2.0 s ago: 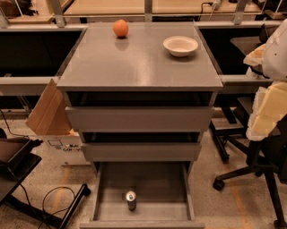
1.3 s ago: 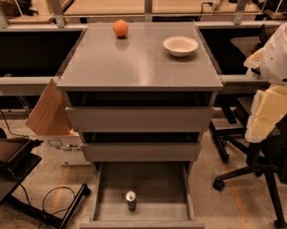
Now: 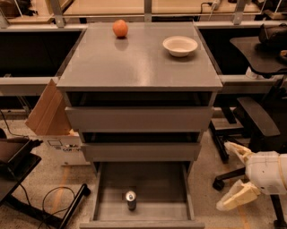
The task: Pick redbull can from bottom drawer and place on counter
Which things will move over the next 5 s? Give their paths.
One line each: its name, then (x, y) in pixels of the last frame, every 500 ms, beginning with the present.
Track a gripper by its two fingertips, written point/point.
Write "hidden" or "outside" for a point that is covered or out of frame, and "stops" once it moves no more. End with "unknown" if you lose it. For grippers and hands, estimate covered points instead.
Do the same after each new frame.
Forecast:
robot gripper: (218, 207)/(226, 144) (211, 207)/(217, 146) (183, 212)/(189, 157) (166, 212)/(173, 164) (157, 216)/(164, 172) (151, 218)/(158, 176) (143, 214)/(150, 175) (135, 211)/(142, 175) (130, 210)/(136, 175) (128, 211)/(134, 182) (124, 207)/(126, 192)

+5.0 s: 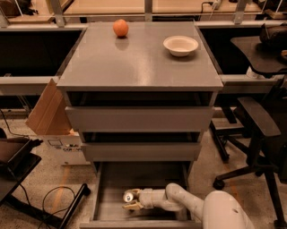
blue and silver Red Bull can: (130, 202) (130, 192) (129, 182) (129, 163) (130, 127) (121, 96) (111, 66) (104, 60) (104, 57) stops
robot gripper: (124, 207)/(126, 192) (123, 195)/(125, 181) (121, 184)/(124, 170) (120, 163)/(123, 149) (119, 124)/(123, 111) (109, 91)/(114, 80) (98, 58)/(106, 49) (90, 51)/(98, 43) stops

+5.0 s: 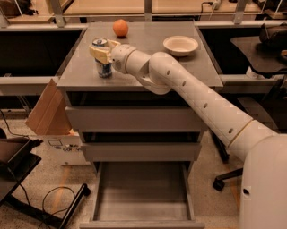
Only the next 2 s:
robot gripper: (90, 49)/(99, 42) (88, 51)/(98, 43) (83, 55)/(106, 38) (85, 55)/(120, 30) (104, 45)/(137, 20)

